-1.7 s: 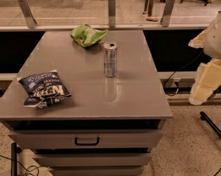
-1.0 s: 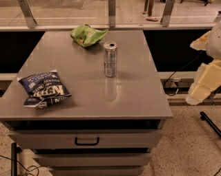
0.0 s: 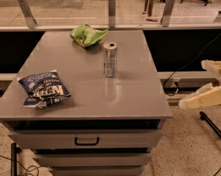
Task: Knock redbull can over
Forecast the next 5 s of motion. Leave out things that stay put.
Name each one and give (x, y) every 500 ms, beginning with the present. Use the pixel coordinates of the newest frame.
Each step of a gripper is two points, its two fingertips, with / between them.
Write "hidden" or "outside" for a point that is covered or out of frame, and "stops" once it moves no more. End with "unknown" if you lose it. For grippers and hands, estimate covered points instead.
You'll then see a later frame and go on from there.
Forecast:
robot gripper: (181, 104)/(203, 64) (177, 98)/(201, 60) (173, 92)/(199, 56) (158, 94)/(181, 55) (143, 95)/(164, 53) (128, 92)/(149, 51) (117, 86)/(140, 49) (110, 84)/(135, 50) (109, 84)/(137, 53) (107, 82)/(134, 53) (103, 79)/(130, 52)

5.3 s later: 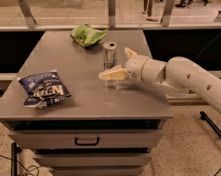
silver redbull can: (110, 59) (110, 59) (111, 58) (112, 54) (113, 45) (113, 32) (114, 26) (117, 36) (121, 47) (121, 57) (120, 68)
robot gripper: (100, 76)/(126, 50) (98, 71)/(121, 49) (99, 66)/(116, 51) (101, 59)/(113, 49) (104, 51)/(114, 39) (105, 41)/(113, 25) (109, 38)/(113, 19) (116, 48)/(114, 28) (123, 58)/(117, 40) (123, 69)/(116, 51) (122, 79)/(115, 62)

